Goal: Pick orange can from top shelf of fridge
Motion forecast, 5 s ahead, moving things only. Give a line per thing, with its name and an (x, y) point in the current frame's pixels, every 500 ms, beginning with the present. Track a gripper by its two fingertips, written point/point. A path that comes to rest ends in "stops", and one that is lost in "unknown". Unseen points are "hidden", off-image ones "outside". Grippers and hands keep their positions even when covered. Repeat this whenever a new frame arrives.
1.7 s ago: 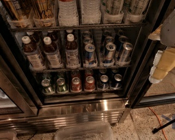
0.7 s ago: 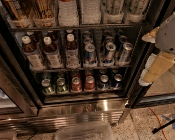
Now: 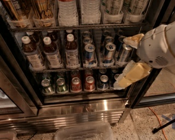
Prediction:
robot gripper: (115, 87)/(124, 40) (97, 86)/(108, 39) (84, 86)/(98, 39) (75, 86)/(91, 40) (65, 86)/(84, 40) (49, 84)/(74, 40) (33, 81)/(65, 39) (20, 76)/(59, 38) (13, 74)/(54, 36) (16, 65)/(57, 32) (13, 57)/(57, 26)

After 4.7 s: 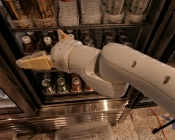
robot gripper: (16, 63)/(58, 30) (11, 55)/(57, 24) (5, 47)/(56, 19) (0, 41)/(54, 14) (0, 41)/(51, 12) (0, 44)/(48, 18) (0, 45)/(46, 20) (0, 39)/(40, 21) (10, 31)/(29, 24) (5, 33)/(33, 22) (3, 34)/(34, 21)

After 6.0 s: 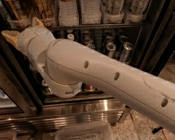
robot gripper: (2, 32)/(34, 18) (4, 27)/(35, 13) (4, 22)/(32, 9) (4, 18)/(29, 6) (5, 17)/(28, 6) (7, 16)/(28, 5) (4, 16)/(26, 5) (1, 16)/(24, 4) (3, 15)/(25, 4) (2, 15)/(24, 4) (2, 15)/(23, 4)

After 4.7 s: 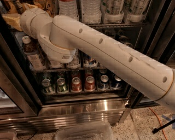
orange can: (16, 11) (16, 11) (16, 11) (15, 9) (13, 6) (11, 4) (10, 2) (10, 2) (12, 4) (17, 10) (22, 17)
robot gripper: (2, 15)/(23, 4) (2, 15)/(23, 4) (2, 15)/(23, 4) (2, 13)/(22, 2) (1, 10)/(21, 1) (0, 7)/(20, 0) (0, 5)/(19, 0) (0, 6)/(19, 0) (0, 9)/(21, 0) (5, 16)/(26, 3) (11, 23)/(30, 10)

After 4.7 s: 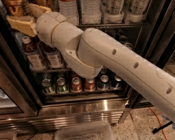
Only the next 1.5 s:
orange can: (19, 12) (23, 19) (30, 30) (41, 41)
robot gripper: (7, 17)/(27, 5) (13, 26)/(31, 13) (19, 37)/(37, 24) (30, 47)/(48, 34)

